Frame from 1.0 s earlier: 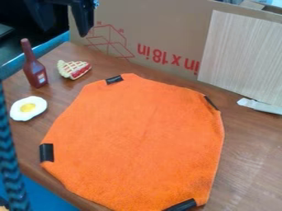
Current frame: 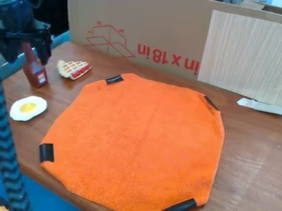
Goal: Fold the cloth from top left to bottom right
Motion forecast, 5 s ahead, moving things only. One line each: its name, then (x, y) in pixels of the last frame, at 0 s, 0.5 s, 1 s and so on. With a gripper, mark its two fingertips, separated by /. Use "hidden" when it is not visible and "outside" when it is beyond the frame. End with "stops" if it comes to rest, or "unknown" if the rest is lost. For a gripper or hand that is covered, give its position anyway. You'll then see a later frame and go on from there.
orange cloth: (136, 141) (136, 141) (136, 141) (136, 141) (136, 141) (136, 141) (135, 140) (132, 138) (130, 137) (133, 147) (135, 153)
robot gripper: (11, 62)/(44, 64) (29, 61)/(56, 66) (47, 59)/(68, 67) (66, 63)/(83, 71) (86, 69)/(101, 78) (103, 76)/(115, 83) (110, 81)/(115, 85) (102, 77)/(106, 79) (97, 73)/(100, 75) (113, 101)/(117, 104) (131, 134)/(137, 137)

